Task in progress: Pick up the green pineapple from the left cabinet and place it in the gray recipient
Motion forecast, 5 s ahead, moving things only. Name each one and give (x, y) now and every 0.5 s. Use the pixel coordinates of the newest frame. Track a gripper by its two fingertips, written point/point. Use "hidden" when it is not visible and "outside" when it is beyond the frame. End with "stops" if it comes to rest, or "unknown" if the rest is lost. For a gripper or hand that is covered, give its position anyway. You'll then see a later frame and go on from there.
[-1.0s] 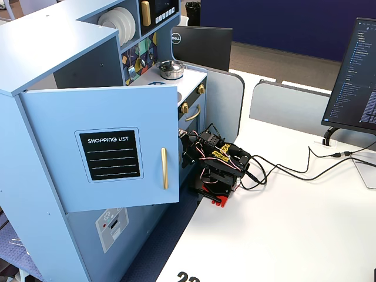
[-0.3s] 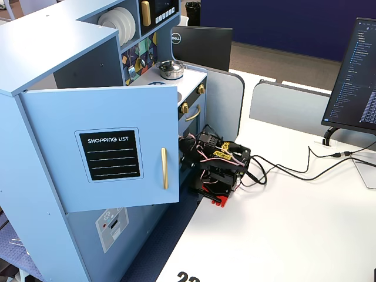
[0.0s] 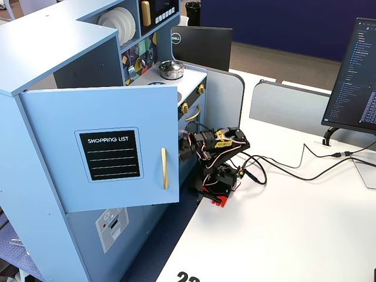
green toy pineapple: hidden hidden hidden hidden hidden hidden (153, 87) (144, 82) hidden hidden hidden
black robot gripper: (156, 163)/(159, 160) (139, 152)/(145, 142) (125, 147)/(133, 133) (115, 146)/(122, 133) (113, 143)/(117, 135) (139, 125)/(144, 116) (148, 94)/(154, 88) (136, 95)/(143, 86) (139, 115)/(146, 105) (159, 145)/(162, 140) (178, 165)/(180, 163)

